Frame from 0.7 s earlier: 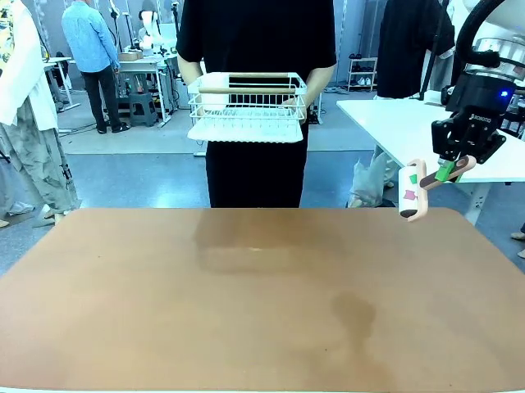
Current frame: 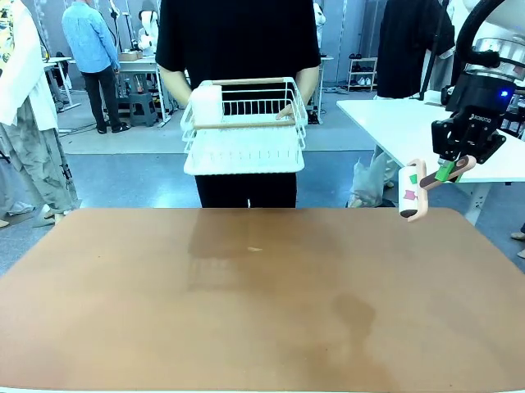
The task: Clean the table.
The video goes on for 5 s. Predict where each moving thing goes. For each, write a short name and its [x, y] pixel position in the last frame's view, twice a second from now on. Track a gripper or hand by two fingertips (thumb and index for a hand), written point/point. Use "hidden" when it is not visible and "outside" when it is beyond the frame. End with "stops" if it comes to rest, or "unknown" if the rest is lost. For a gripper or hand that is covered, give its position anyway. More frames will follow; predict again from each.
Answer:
white wire dish rack: [244, 129] [248, 168] [251, 207] [252, 230] [252, 242] [252, 250] stops
pink lint roller: [426, 185] [426, 185] [426, 185] [426, 185] [426, 185] [426, 185] [426, 185] [420, 186] [396, 189] [400, 197] [399, 208]
hand on the left: [199, 111]/[205, 129] [202, 140]/[204, 159] [204, 169]/[204, 189] [202, 184]/[198, 205] [197, 191]/[190, 211] [194, 192]/[186, 211] [195, 187]/[189, 201] [198, 180]/[193, 192] [209, 176]/[202, 187] [224, 181]/[217, 191] [220, 180]/[212, 190]
hand on the right: [276, 117]/[284, 129] [284, 147]/[294, 159] [291, 177]/[304, 190] [299, 191]/[312, 206] [308, 194]/[319, 213] [313, 194]/[322, 213] [311, 188]/[318, 203] [311, 184]/[316, 196] [318, 188]/[319, 199] [320, 189]/[321, 200] [311, 188]/[312, 199]
robot's right gripper: [451, 182]/[442, 180] [451, 182]/[442, 180] [451, 182]/[442, 180] [451, 182]/[442, 180] [451, 182]/[442, 180] [451, 182]/[442, 180] [451, 182]/[442, 180] [451, 182]/[442, 180] [412, 192]/[405, 186] [416, 195]/[411, 188] [409, 210]/[405, 202]

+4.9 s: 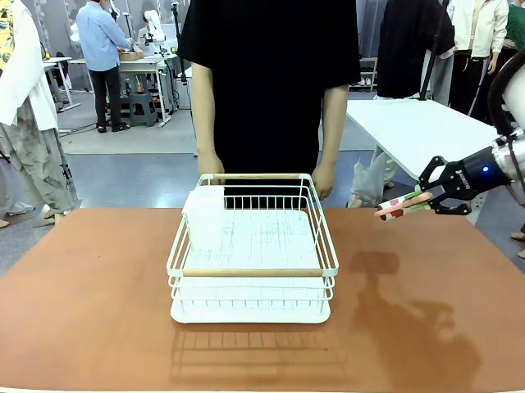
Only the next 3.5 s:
pink lint roller: [399, 205] [398, 216] [397, 227] [396, 238] [399, 248] stops
hand on the left: [221, 179]/[214, 190] [212, 180]/[206, 191] [203, 182]/[197, 192] [196, 182]/[191, 192] [198, 181]/[192, 192] [204, 181]/[197, 191] [209, 180]/[202, 191] [214, 180]/[207, 191]
hand on the right: [313, 188]/[313, 199] [304, 189]/[306, 199] [296, 190]/[299, 199] [288, 191]/[293, 199] [284, 192]/[289, 200] [291, 191]/[295, 199] [297, 189]/[301, 199] [303, 188]/[306, 198]
robot's right gripper: [412, 207]/[408, 199] [402, 227]/[398, 219] [404, 233]/[401, 225] [413, 246]/[402, 214] [434, 262]/[410, 227] [459, 249]/[425, 214] stops

